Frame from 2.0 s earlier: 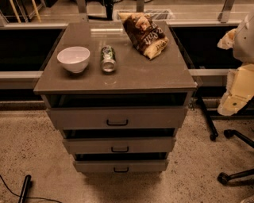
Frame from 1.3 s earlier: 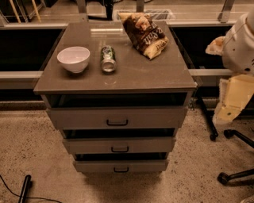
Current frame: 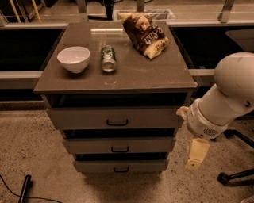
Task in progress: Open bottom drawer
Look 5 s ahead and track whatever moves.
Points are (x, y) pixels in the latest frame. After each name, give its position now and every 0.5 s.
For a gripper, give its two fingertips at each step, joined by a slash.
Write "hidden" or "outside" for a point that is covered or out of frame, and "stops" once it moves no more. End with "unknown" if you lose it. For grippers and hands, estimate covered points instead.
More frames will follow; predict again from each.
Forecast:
robot gripper with yellow fingers: (177, 113)/(189, 169) (173, 118)/(183, 172) (171, 129)/(179, 179) (169, 136)/(176, 182) (165, 144)/(173, 188) (161, 154)/(171, 195) (158, 170)/(171, 201) (155, 170)/(168, 201) (155, 166)/(165, 201) (155, 163)/(162, 201) (154, 162)/(160, 200)

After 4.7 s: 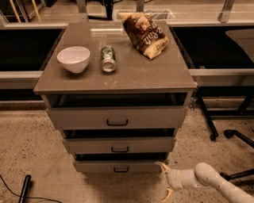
gray drawer with black handle: (121, 163) (121, 163) (121, 163) (121, 163) (121, 163) (121, 163) (121, 164) (121, 165) (120, 168) (120, 172) (120, 173)
robot gripper with yellow fingers: (155, 163)/(162, 201) (153, 162)/(159, 199) (153, 160)/(158, 196) (155, 158)/(157, 191) (155, 156)/(156, 188) (154, 155)/(155, 184) (153, 157)/(153, 183) (151, 160)/(153, 184) (149, 163)/(153, 192) (147, 167)/(153, 200) (147, 169)/(154, 201)

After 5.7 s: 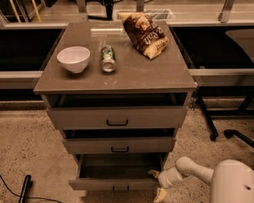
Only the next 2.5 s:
gray drawer with black handle: (120, 173) (120, 175) (120, 180) stops
robot gripper with yellow fingers: (148, 172)/(154, 201) (148, 181)/(151, 198) (148, 191)/(150, 199) (147, 185)/(155, 201) (146, 180)/(160, 201) (147, 180)/(161, 201)

